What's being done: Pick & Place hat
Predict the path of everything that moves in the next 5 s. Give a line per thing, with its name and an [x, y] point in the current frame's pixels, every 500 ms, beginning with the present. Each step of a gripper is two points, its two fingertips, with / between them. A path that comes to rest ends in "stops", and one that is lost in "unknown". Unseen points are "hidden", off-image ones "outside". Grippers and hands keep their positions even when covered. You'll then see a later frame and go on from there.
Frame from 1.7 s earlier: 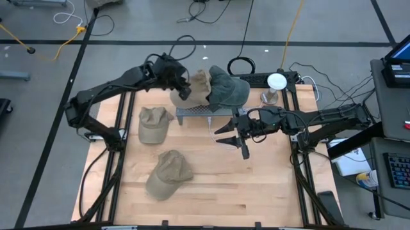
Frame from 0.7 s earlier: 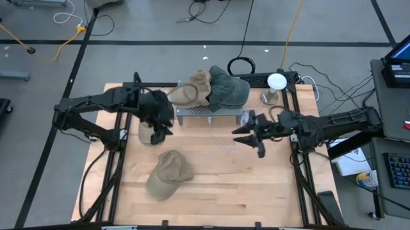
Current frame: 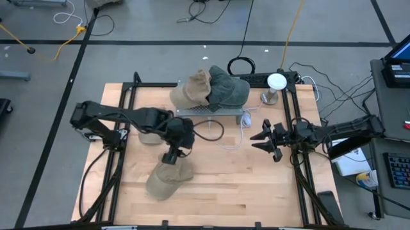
robot's left gripper: [188, 147]/[185, 155] [189, 150]/[185, 157] [186, 152]/[183, 159] [184, 151]/[180, 158] [183, 153]/[178, 159] [183, 155]/[178, 160] [180, 159]/[176, 161] [180, 163]/[177, 165] [178, 160]/[178, 161] [174, 151]/[174, 151] [178, 155]/[173, 159]
robot's right gripper: [252, 143]/[250, 138] [253, 149]/[252, 144] [251, 145]/[251, 140] [256, 126]/[258, 122] stops

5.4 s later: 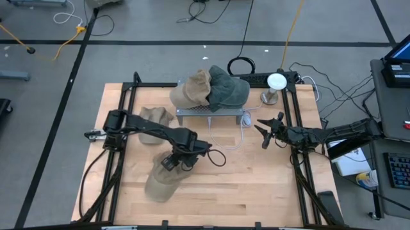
khaki baseball cap: [167, 176] [163, 176] [165, 173] [166, 165] [164, 149] [162, 133] [163, 113] [169, 93] [184, 86] [189, 87] [190, 90]
robot's left gripper: [179, 156]/[173, 162] [174, 160]/[170, 164] [174, 162]/[174, 162] [172, 154]/[171, 154] [162, 143]/[162, 143] [162, 128]/[162, 128] [160, 107]/[160, 107] [168, 76]/[168, 76] [186, 64]/[186, 64] [197, 79]/[197, 79] [202, 87]/[202, 88]

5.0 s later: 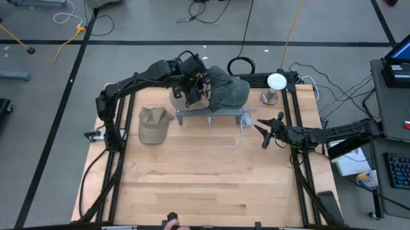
robot's left gripper: [202, 87]/[202, 88] [202, 94]/[201, 95] [205, 86]/[201, 90] [198, 77]/[196, 87] [165, 88]/[165, 97] [150, 88]/[151, 97] [151, 101]/[154, 108] [155, 101]/[156, 108] [154, 106]/[155, 113] [156, 105]/[157, 112] [161, 107]/[162, 111]

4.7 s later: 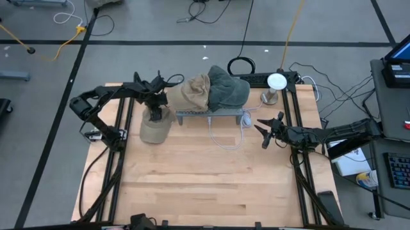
khaki baseball cap: [156, 124] [158, 123] [159, 119] [160, 114] [155, 101] [148, 87] [144, 74] [152, 76] [161, 78] [169, 78] [177, 79]
robot's left gripper: [159, 106]/[160, 112] [162, 110]/[162, 111] [161, 107]/[161, 107] [160, 97]/[160, 97] [152, 84]/[152, 84] [140, 70]/[140, 70] [140, 61]/[140, 61] [150, 65]/[150, 65] [157, 70]/[157, 70] [160, 67]/[160, 67] [177, 71]/[177, 71]

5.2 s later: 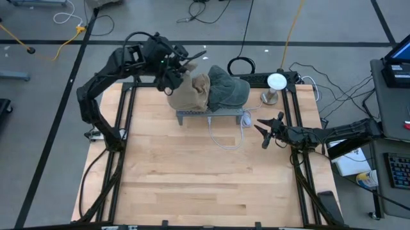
khaki baseball cap: [180, 79] [185, 84] [188, 87] stops
robot's left gripper: [185, 69]/[185, 69] [197, 73]/[197, 73] [203, 80]/[203, 80] [204, 86]/[204, 86] [207, 83]/[206, 84] [208, 71]/[203, 79] [196, 54]/[197, 67] [170, 41]/[176, 53] [152, 46]/[159, 58] [145, 66]/[152, 77] [145, 85]/[151, 94]

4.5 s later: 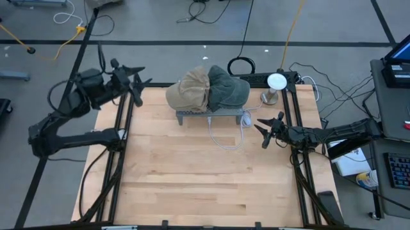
robot's left gripper: [145, 66]/[152, 77] [145, 85]/[151, 94] [148, 99]/[154, 107] stops

